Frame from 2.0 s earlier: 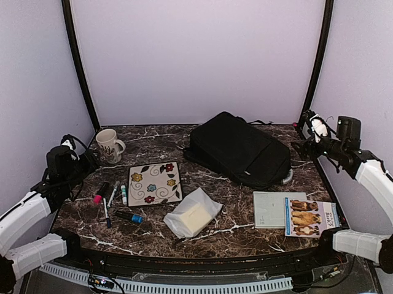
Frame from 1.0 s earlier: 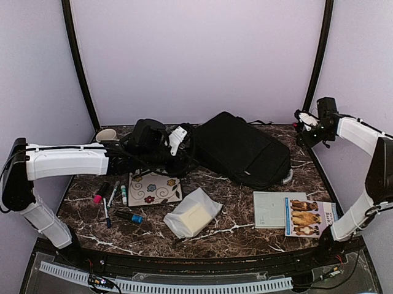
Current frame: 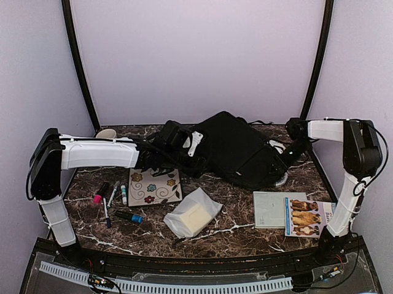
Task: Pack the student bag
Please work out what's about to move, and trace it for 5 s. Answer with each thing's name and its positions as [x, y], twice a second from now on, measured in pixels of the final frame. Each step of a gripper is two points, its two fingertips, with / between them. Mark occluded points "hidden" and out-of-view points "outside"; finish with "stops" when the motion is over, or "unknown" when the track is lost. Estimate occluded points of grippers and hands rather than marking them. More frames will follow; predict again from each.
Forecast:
black backpack: [236, 150] [230, 150] [228, 150] [227, 151] [231, 151] [234, 152] stops
robot's left gripper: [196, 161]/[209, 169] [181, 155]/[196, 160] [177, 153]/[193, 151] [186, 165]/[200, 162] [197, 153]/[209, 150] [189, 145]/[204, 142] [225, 175]/[236, 179] [226, 187]/[237, 191] [227, 188]/[237, 192] [227, 192]/[237, 197] [227, 194]/[236, 198]
robot's right gripper: [268, 174]/[275, 169] [247, 173]/[250, 168] [263, 157]/[276, 153] [266, 161]/[270, 161] [268, 165]/[273, 165] [285, 172]/[295, 162] [307, 225]/[308, 204] [299, 223]/[298, 202] [298, 209]/[298, 188] [303, 200]/[303, 186] [311, 206]/[310, 198]

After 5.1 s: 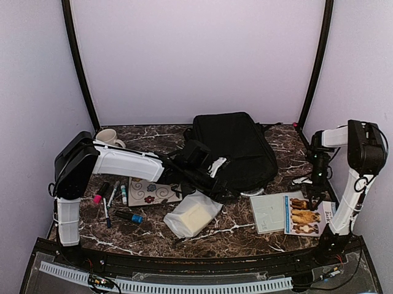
picture book with dogs on the cover: [310, 217] [310, 216] [305, 196] [274, 188] [247, 181] [237, 178] [218, 154] [204, 122] [204, 104] [203, 101] [202, 100]
robot's left gripper: [226, 194]/[236, 199] [226, 197]/[236, 201] [230, 199]/[238, 203] [228, 181]/[239, 192] [220, 163]/[229, 174] [223, 159]/[224, 160] [197, 148]/[198, 149] [177, 119]/[177, 119] [175, 109]/[175, 109] [172, 106]/[172, 106] [173, 106]/[173, 106]
robot's right gripper: [313, 210]/[311, 204] [315, 202]/[315, 201] [312, 179]/[312, 179] [279, 168]/[279, 167] [258, 166]/[257, 165] [249, 159]/[249, 158] [259, 133]/[261, 122] [258, 125]/[261, 113] [235, 118]/[239, 95] [241, 119]/[243, 103] [243, 118]/[243, 131]

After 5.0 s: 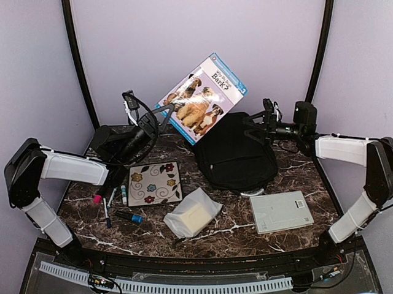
picture book with dogs on the cover: [201, 99] [203, 103] [203, 102] [207, 111] [214, 138] [218, 168] [216, 171] [216, 169] [216, 162] [217, 156] [241, 139]
sandwich in translucent white bag: [193, 214] [193, 214] [193, 214] [193, 214] [193, 214] [193, 214] [192, 216] [191, 221] stops
robot's left gripper: [173, 106]/[173, 106] [178, 112]/[178, 112] [179, 112]/[179, 112] [177, 116]/[179, 115] [166, 136]/[179, 140] [183, 165]/[190, 169] [203, 161]/[205, 164] [205, 166]/[205, 166] [204, 158]/[204, 158] [206, 150]/[206, 150] [209, 148]/[210, 150]
robot's right gripper: [243, 120]/[244, 133] [233, 102]/[226, 114] [222, 110]/[219, 116] [221, 110]/[221, 110] [232, 145]/[232, 145] [236, 172]/[236, 171] [234, 171]/[234, 170] [237, 166]/[238, 159] [244, 168]/[244, 158] [238, 174]/[236, 170] [245, 164]/[245, 163]

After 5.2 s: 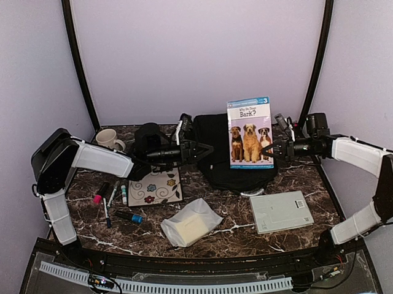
black backpack: [234, 152] [234, 152] [234, 152] [234, 152] [234, 152] [233, 149] [232, 147] [228, 146] [225, 145] [221, 145] [219, 146]
picture book with dogs on the cover: [250, 133] [276, 128] [283, 124] [283, 123] [283, 123] [283, 120] [284, 118] [281, 102] [264, 130] [251, 170] [234, 169]
robot's left gripper: [210, 149]/[213, 150] [235, 163]/[241, 171] [238, 172]/[244, 184] [238, 175]/[243, 190] [239, 177]/[242, 189] [239, 176]/[239, 177] [237, 141]/[237, 141] [228, 135]/[228, 136] [222, 131]/[222, 131] [217, 122]/[218, 122] [218, 125]/[219, 125]
robot's right gripper: [261, 152]/[261, 151] [284, 147]/[285, 147] [291, 140]/[292, 140] [290, 141]/[291, 140] [290, 141]/[291, 140] [294, 134]/[294, 134] [295, 132]/[296, 132] [291, 113]/[291, 113] [275, 148]/[275, 148] [266, 182]/[266, 182] [247, 175]/[247, 176]

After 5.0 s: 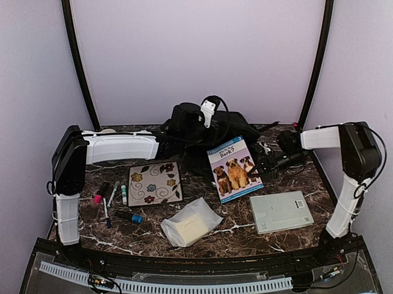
black backpack: [219, 146] [216, 148] [214, 148] [221, 151] [228, 151] [226, 155] [226, 156] [224, 156] [221, 156] stops
picture book with dogs on the cover: [235, 170] [227, 160] [225, 156] [232, 160] [237, 162] [233, 166] [233, 167] [230, 161] [226, 155] [223, 149] [224, 148]
robot's left gripper: [218, 124]/[218, 124] [224, 134]/[224, 134] [225, 137]/[225, 137] [221, 138]/[222, 138] [220, 139]/[220, 139] [219, 139]/[219, 139] [220, 141]/[220, 142] [221, 144]/[221, 144] [221, 144]/[221, 144] [219, 145]/[219, 145] [218, 142]/[218, 142]
robot's right gripper: [249, 176]/[249, 176] [240, 168]/[240, 168] [234, 162]/[237, 167] [245, 166]/[252, 170] [253, 174]/[263, 173] [259, 191]/[264, 184] [252, 191]/[253, 181] [246, 190]/[246, 179] [236, 177]/[237, 169] [233, 169]/[235, 159] [241, 191]/[243, 174]

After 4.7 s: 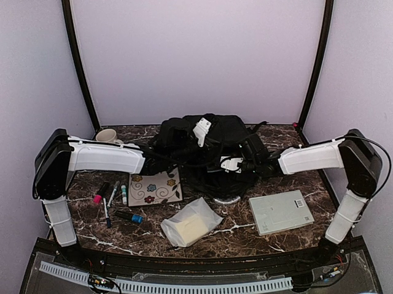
pale grey notebook: [281, 213] [281, 213] [281, 213] [281, 213] [281, 212] [277, 209] [264, 190] stops
robot's left gripper: [218, 143]/[218, 144] [219, 151]/[221, 152] [220, 166]/[231, 172] [240, 200]/[248, 206] [244, 207]/[251, 212] [244, 208]/[251, 211] [236, 211]/[244, 217] [226, 207]/[236, 214] [233, 183]/[244, 185] [242, 193]/[251, 192] [250, 192]/[254, 191]
robot's right gripper: [235, 174]/[238, 159] [260, 202]/[262, 183] [294, 193]/[304, 179] [302, 193]/[313, 186] [297, 201]/[302, 198] [290, 192]/[294, 190] [257, 161]/[261, 158] [249, 165]/[254, 160] [278, 166]/[287, 161] [279, 183]/[288, 179] [273, 189]/[282, 186]

